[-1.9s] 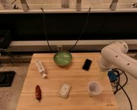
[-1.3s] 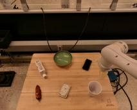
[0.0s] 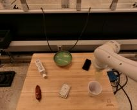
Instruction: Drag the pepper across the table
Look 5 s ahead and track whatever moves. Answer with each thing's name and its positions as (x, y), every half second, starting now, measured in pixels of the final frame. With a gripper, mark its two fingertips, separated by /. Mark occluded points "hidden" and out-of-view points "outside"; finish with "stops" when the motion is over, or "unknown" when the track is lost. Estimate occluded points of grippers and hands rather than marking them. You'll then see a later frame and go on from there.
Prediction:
robot's right gripper: (97, 79)/(92, 63) (92, 79)/(86, 63) (84, 79)/(76, 64) (79, 79)/(69, 65) (72, 79)/(62, 67) (67, 81)/(56, 70) (64, 83)/(52, 74) (60, 86)/(48, 78) (57, 87)/(44, 81) (55, 88)/(40, 84) (52, 89)/(37, 86)

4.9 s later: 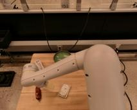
robot's right gripper: (53, 89)/(38, 85) (50, 90)/(35, 87) (49, 90)/(34, 89) (49, 90)/(34, 89) (48, 90)/(33, 90) (48, 90)/(33, 90) (48, 90)/(33, 91) (48, 90)/(33, 91) stops

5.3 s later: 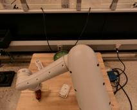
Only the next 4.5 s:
dark red pepper: (38, 93) (38, 93) (38, 93) (38, 93) (39, 93) (40, 94) (43, 94) (46, 91) (49, 89) (51, 88)
robot's right gripper: (48, 90)/(33, 92) (48, 90)/(33, 92) (47, 90)/(33, 92) (47, 90)/(32, 92) (46, 90)/(35, 92) (48, 89)/(39, 90) (45, 89)/(41, 90) (48, 88)/(46, 88) (50, 85)/(48, 85) (53, 83)/(52, 83)

